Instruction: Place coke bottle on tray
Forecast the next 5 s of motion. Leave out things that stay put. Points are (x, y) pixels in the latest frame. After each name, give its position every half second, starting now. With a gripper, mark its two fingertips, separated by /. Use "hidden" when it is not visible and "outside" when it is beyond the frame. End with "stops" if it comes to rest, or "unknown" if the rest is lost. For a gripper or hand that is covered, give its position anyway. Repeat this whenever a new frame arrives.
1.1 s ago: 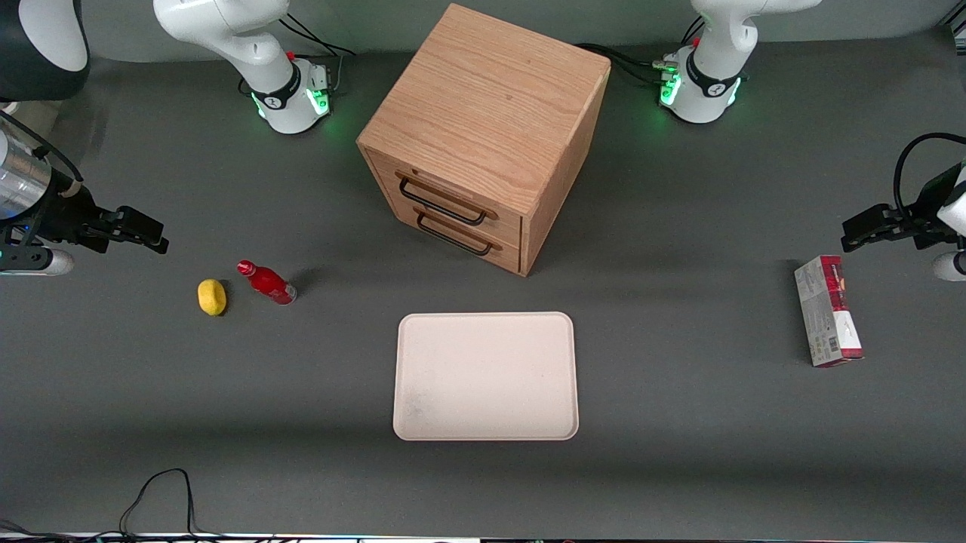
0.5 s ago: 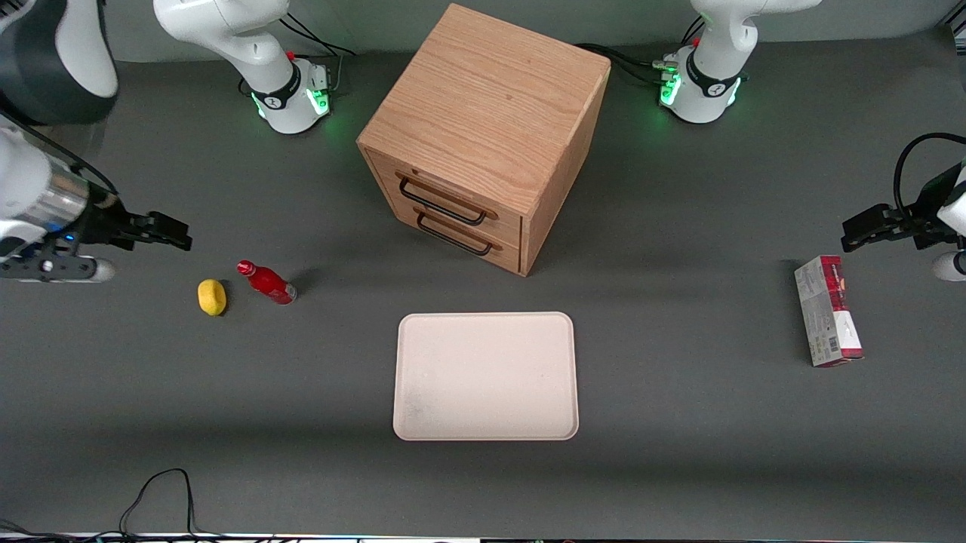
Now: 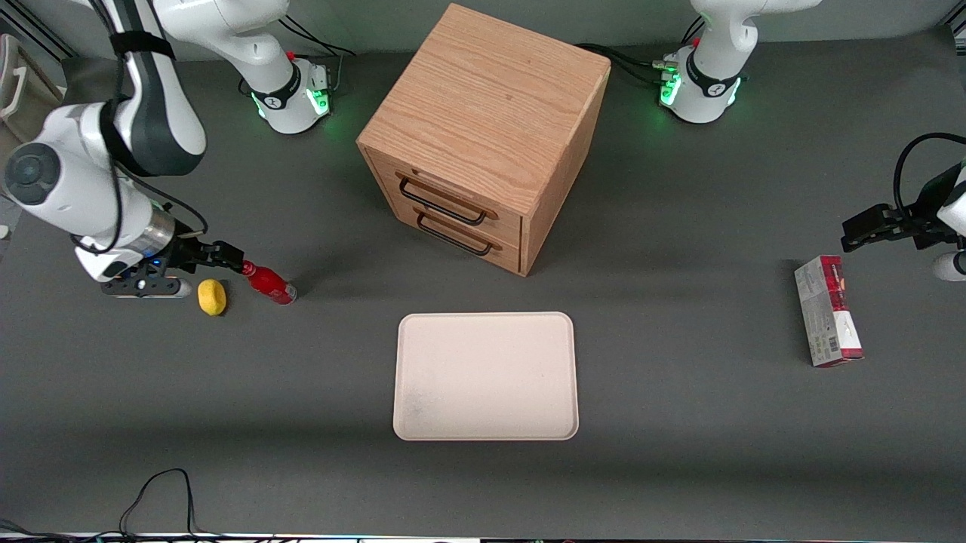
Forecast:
red coke bottle: (267, 282) (267, 282) (267, 283) (267, 284) (263, 282) (220, 297) (308, 327) (346, 357) (384, 387) (407, 405) (408, 406)
gripper: (197, 269)/(241, 269) (221, 274)/(262, 273) (229, 274)/(266, 273) (245, 277)/(259, 276) (239, 276)/(255, 276) (188, 291)/(206, 291) (279, 321)/(298, 324) (370, 365)/(387, 370) (387, 394)/(402, 399) (382, 398)/(412, 405) (359, 390)/(407, 397)

